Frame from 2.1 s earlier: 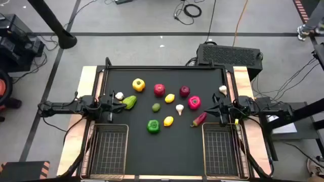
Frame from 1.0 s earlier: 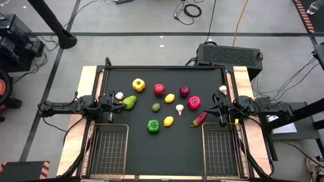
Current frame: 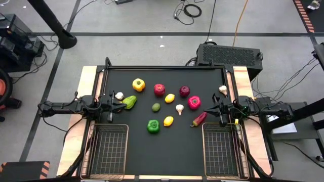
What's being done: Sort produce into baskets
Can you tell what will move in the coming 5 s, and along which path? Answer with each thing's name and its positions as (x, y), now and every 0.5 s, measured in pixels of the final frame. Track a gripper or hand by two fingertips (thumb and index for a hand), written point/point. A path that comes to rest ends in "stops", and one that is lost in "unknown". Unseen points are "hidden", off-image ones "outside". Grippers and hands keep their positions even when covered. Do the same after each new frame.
left gripper: (127, 105)/(127, 104) (127, 105)/(127, 104) (127, 105)/(127, 104) (127, 105)/(127, 104) (127, 105)/(127, 104) (127, 105)/(127, 104) (127, 105)/(127, 104) (126, 105)/(126, 104) (126, 104)/(126, 103) (128, 101)/(128, 100) (129, 99)/(129, 98)

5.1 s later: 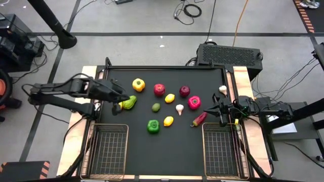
left gripper: (130, 99)/(130, 98) (141, 104)/(141, 102) (150, 108)/(151, 107) (151, 109)/(151, 107) (151, 113)/(151, 111) (151, 119)/(152, 114) (152, 123)/(154, 116) (153, 129)/(157, 120) (155, 132)/(159, 123) stops
right gripper: (204, 111)/(204, 110) (207, 104)/(207, 103) (212, 92)/(212, 91) (184, 100)/(184, 99) (166, 116)/(166, 113) (161, 124)/(161, 119) (161, 124)/(161, 119) (166, 122)/(166, 116) (169, 120)/(169, 114) stops

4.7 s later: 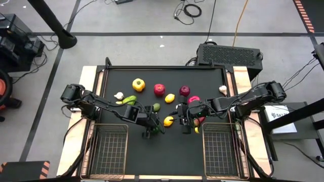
green bell pepper: (154, 127) (151, 126) (147, 126) (136, 129) (122, 134) (108, 139) (105, 139) (104, 139) stops
left gripper: (156, 132)/(159, 123) (152, 131)/(156, 122) (149, 130)/(152, 122) (136, 134)/(141, 126) (121, 138)/(127, 132) (106, 143)/(114, 137) (102, 144)/(111, 138) (100, 144)/(113, 136) (107, 137)/(119, 123) (116, 126)/(125, 110) (124, 116)/(129, 100)
right gripper: (169, 120)/(169, 114) (169, 120)/(169, 114) (169, 120)/(169, 114) (169, 120)/(169, 114) (169, 120)/(169, 114) (169, 120)/(169, 114) (169, 120)/(169, 114) (169, 120)/(169, 114) (172, 111)/(174, 104) (174, 100)/(177, 92) (178, 93)/(180, 82)

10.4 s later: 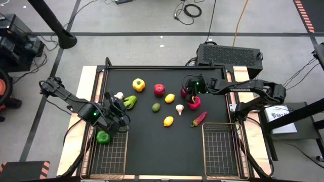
dark red onion: (186, 92) (184, 91) (183, 90) (182, 87) (182, 80) (182, 73) stops
right gripper: (186, 97)/(185, 87) (188, 96)/(186, 86) (190, 96)/(188, 86) (189, 94)/(187, 84) (183, 93)/(184, 83) (178, 92)/(180, 81) (183, 73)/(185, 64) (187, 68)/(187, 59) (186, 71)/(186, 62) (184, 73)/(185, 64) (183, 75)/(184, 66)
hand on the right: outside outside outside outside outside outside (216, 177)/(214, 165) (210, 170)/(208, 160) (204, 167)/(203, 158) (203, 171)/(200, 160) (201, 174)/(198, 163)

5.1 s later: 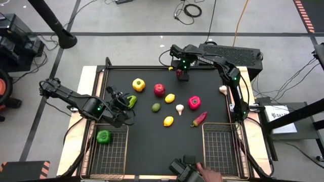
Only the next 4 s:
dark red onion: (182, 74) (188, 79) (195, 85) (202, 91) (207, 95) (209, 96) (210, 97) (211, 97) (208, 98)
right gripper: (182, 76)/(183, 67) (183, 82)/(184, 73) (187, 81)/(189, 73) (193, 79)/(196, 71) (197, 79)/(202, 71) (201, 84)/(207, 76) (205, 89)/(211, 81) (208, 92)/(215, 84) (205, 94)/(211, 86)

